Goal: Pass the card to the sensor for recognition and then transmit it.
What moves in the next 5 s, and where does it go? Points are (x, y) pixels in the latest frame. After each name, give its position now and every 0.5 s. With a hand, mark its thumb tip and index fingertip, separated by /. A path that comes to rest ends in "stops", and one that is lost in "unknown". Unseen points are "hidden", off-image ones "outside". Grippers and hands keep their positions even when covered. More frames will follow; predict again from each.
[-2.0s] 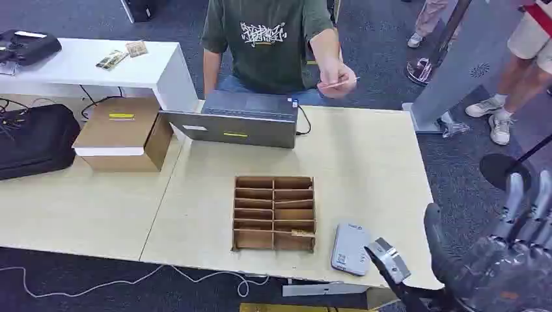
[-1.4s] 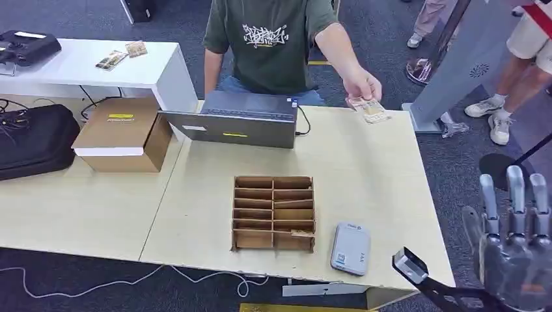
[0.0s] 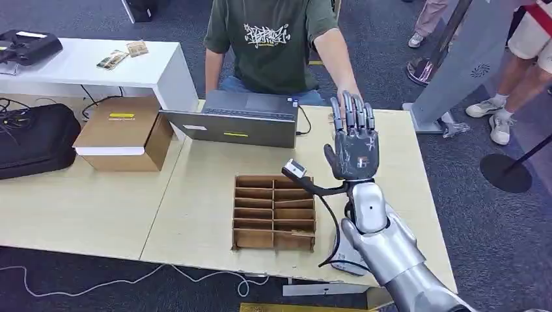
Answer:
pale printed card: (343, 125) (330, 136) (329, 132) hidden hidden hidden (329, 131) (358, 148) (387, 164) (395, 194) (396, 201)
robot hand: (328, 147)/(334, 99) (325, 150)/(329, 98) (323, 142)/(326, 91) (325, 138)/(325, 102) (326, 134)/(324, 112) (323, 129)/(323, 116) (330, 132)/(336, 122) (361, 146)/(368, 139) (391, 161)/(400, 156) (400, 191)/(409, 187) (400, 198)/(410, 194)
human hand: (344, 115)/(337, 118) (329, 127)/(334, 130) (325, 124)/(332, 127) (318, 119)/(322, 124) (310, 113)/(313, 121) (303, 116)/(306, 123) (298, 120)/(303, 126) stops

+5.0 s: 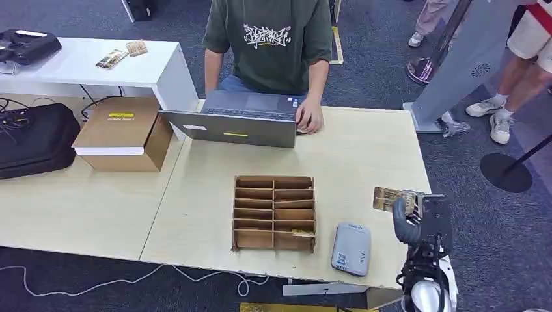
pale printed card: (396, 201) (389, 221) (372, 234) (356, 246) (345, 251) (339, 245) (333, 245) (338, 236) (364, 209) (384, 183) (390, 159)
gray card sensor: (351, 249) (351, 249) (351, 249) (350, 249) (347, 246) (342, 241) (338, 239) stops
robot hand: (400, 198)/(410, 194) (394, 218)/(404, 214) (376, 231)/(386, 225) (360, 242)/(370, 236) (350, 247)/(358, 240) (344, 241)/(352, 234) (338, 241)/(347, 234) (342, 233)/(351, 227) (368, 206)/(376, 199) (384, 182)/(390, 173) (373, 147)/(377, 138)

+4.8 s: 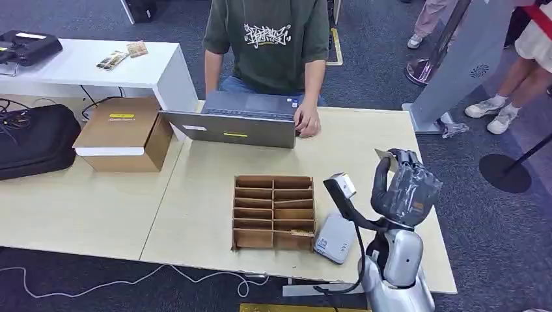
pale printed card: (390, 159) hidden hidden hidden hidden (198, 47) (185, 51) (168, 56) (158, 59) stops
robot hand: (386, 160)/(392, 152) (354, 128)/(356, 116) (324, 94)/(322, 82) (326, 90)/(323, 78) (321, 96)/(318, 60) (320, 105)/(319, 57) (337, 132)/(344, 83) (358, 163)/(374, 116) (370, 190)/(391, 143) (370, 196)/(392, 149) (359, 237)/(369, 184)
human hand: (295, 122)/(298, 130) (311, 113)/(313, 121) (323, 98)/(326, 105) (318, 85)/(320, 94) (305, 70)/(312, 75) (228, 50)/(228, 55) (232, 63)/(232, 70) (261, 84)/(263, 92) (304, 116)/(307, 124) (299, 119)/(303, 125) (299, 119)/(302, 125)

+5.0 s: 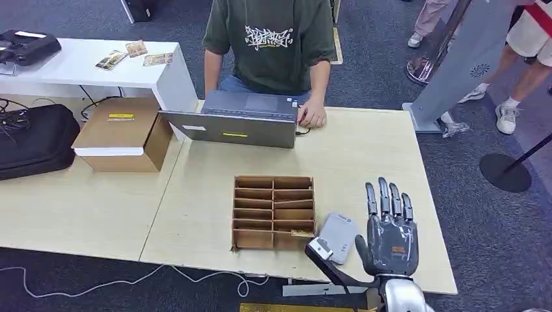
robot hand: (359, 237)/(369, 184) (340, 240)/(348, 187) (321, 243)/(326, 190) (302, 246)/(304, 192) (300, 250)/(302, 198) (300, 255)/(301, 204) (297, 253)/(298, 202) (297, 254)/(297, 209) (298, 249)/(298, 215) (300, 243)/(298, 221) (337, 229)/(337, 215)

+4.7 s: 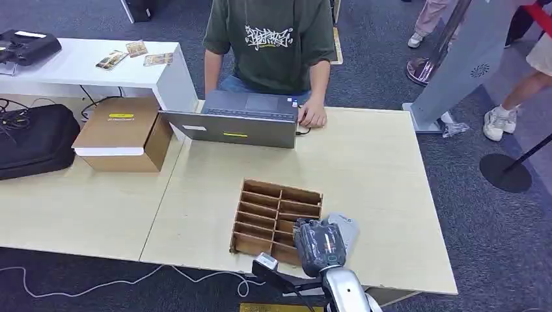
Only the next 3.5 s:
golden brown printed card: hidden hidden (423, 198) (440, 200) (425, 163) (367, 77) hidden hidden
robot hand: (301, 241)/(298, 224) (361, 221)/(363, 209) (422, 201)/(429, 194) (452, 199)/(459, 193) (433, 162)/(440, 155) (366, 77)/(373, 68) (331, 57)/(337, 45) (319, 68)/(324, 56)
human hand: (299, 119)/(302, 125) (304, 113)/(307, 119) (309, 107)/(311, 113) (337, 104)/(334, 110) (349, 108)/(345, 111) (336, 101)/(342, 101) (320, 85)/(327, 86) (317, 76)/(324, 79)

